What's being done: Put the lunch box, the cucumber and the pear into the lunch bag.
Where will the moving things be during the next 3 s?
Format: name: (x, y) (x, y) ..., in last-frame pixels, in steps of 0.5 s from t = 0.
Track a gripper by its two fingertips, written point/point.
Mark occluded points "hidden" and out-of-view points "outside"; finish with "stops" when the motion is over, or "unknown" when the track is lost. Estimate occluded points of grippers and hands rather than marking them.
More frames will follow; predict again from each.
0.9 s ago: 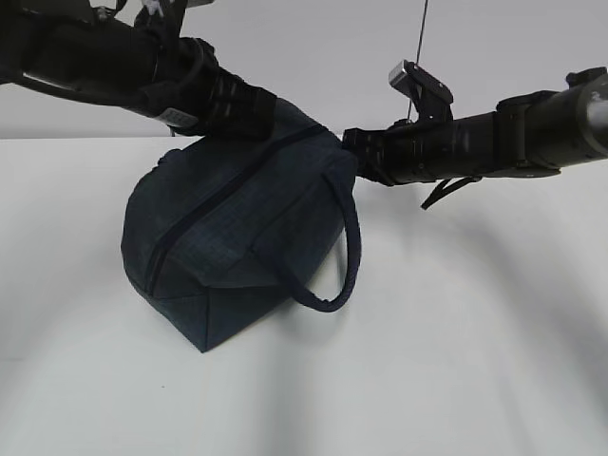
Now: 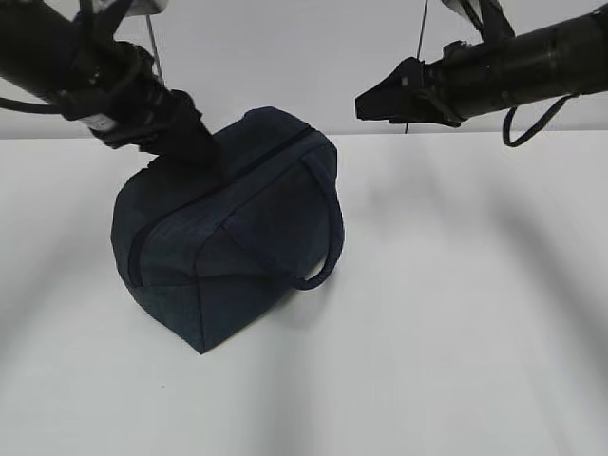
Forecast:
robot's left gripper: (199, 152)/(222, 158) (47, 88)/(79, 99) outside outside outside stops
robot's right gripper: (355, 114)/(382, 117) (489, 179)/(528, 180) outside outside outside stops

